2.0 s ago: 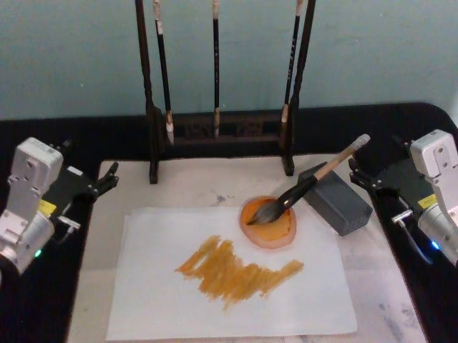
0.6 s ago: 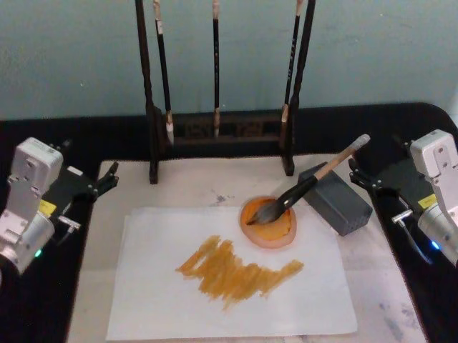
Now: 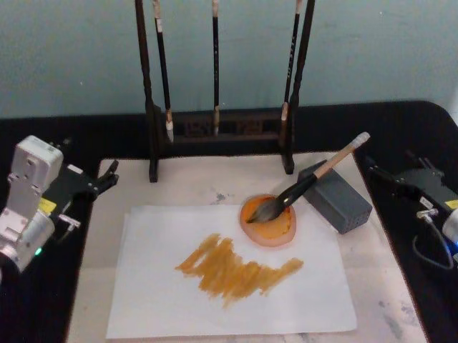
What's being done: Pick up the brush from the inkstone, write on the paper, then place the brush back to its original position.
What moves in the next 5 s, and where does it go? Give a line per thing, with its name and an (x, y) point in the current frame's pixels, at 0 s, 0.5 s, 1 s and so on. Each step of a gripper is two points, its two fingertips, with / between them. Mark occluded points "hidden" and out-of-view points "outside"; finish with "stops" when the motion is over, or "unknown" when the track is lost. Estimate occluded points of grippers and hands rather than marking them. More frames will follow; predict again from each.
large calligraphy brush with wooden handle: (306, 183) (306, 183) (306, 183) (306, 183) (306, 183) (306, 183) (306, 183) (306, 183) (307, 180) (306, 175) (303, 161)
robot's right gripper: (367, 160)/(405, 153) (374, 166)/(395, 180) (369, 150)/(381, 172) (346, 136)/(360, 156) (338, 130)/(352, 151) (338, 130)/(352, 150) (341, 134)/(349, 146) (345, 139)/(347, 143) (345, 139)/(347, 143) (342, 129)/(345, 133) (336, 102)/(339, 104)

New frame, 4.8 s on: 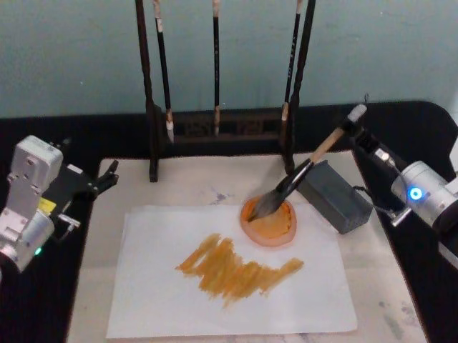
large calligraphy brush with wooden handle: (305, 167) (299, 152) (267, 178) (240, 201) (236, 211) (240, 212) (245, 212) (243, 212) (241, 212) (232, 211) (226, 215)
robot's right gripper: (339, 114)/(342, 117) (324, 90)/(329, 90) (270, 117)/(276, 112) (226, 150)/(232, 142) (219, 161)/(224, 153) (215, 172)/(220, 165) (229, 157)/(235, 151) (227, 165)/(233, 158) (224, 161)/(230, 154) (219, 153)/(225, 147) (211, 161)/(217, 154)

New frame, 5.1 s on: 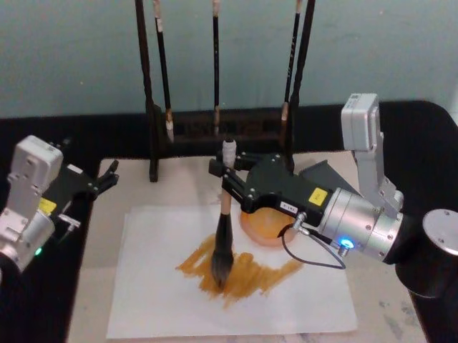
large calligraphy brush with wooden handle: (225, 217) (232, 219) (238, 219) (243, 216) (243, 218) (244, 217) (250, 197) (249, 185) (257, 169) (281, 156) (295, 159)
robot's right gripper: (212, 161)/(217, 155) (220, 168)/(225, 162) (230, 166)/(235, 160) (236, 160)/(242, 155) (237, 160)/(243, 155) (237, 160)/(242, 155) (246, 136)/(252, 131) (243, 125)/(249, 119) (258, 105)/(264, 101) (307, 88)/(312, 89) (342, 100)/(346, 103)

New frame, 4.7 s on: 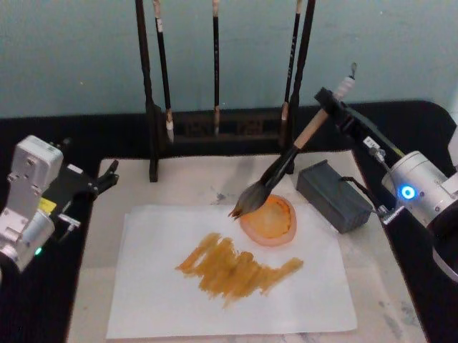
large calligraphy brush with wooden handle: (292, 152) (297, 164) (302, 175) (305, 181) stops
robot's right gripper: (326, 92)/(330, 94) (347, 106)/(350, 110) (343, 128)/(346, 132) (346, 137)/(348, 141) (344, 138)/(347, 143) (346, 138)/(349, 143) (345, 141)/(347, 146) (345, 141)/(347, 146) (340, 135)/(349, 150) (338, 130)/(353, 156) (343, 134)/(357, 160)

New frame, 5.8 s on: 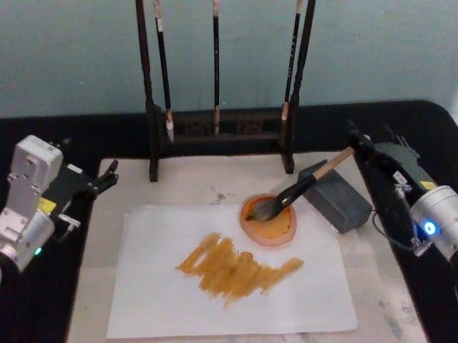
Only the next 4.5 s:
robot's right gripper: (347, 123)/(384, 127) (319, 163)/(362, 150) (323, 185)/(365, 173) stops

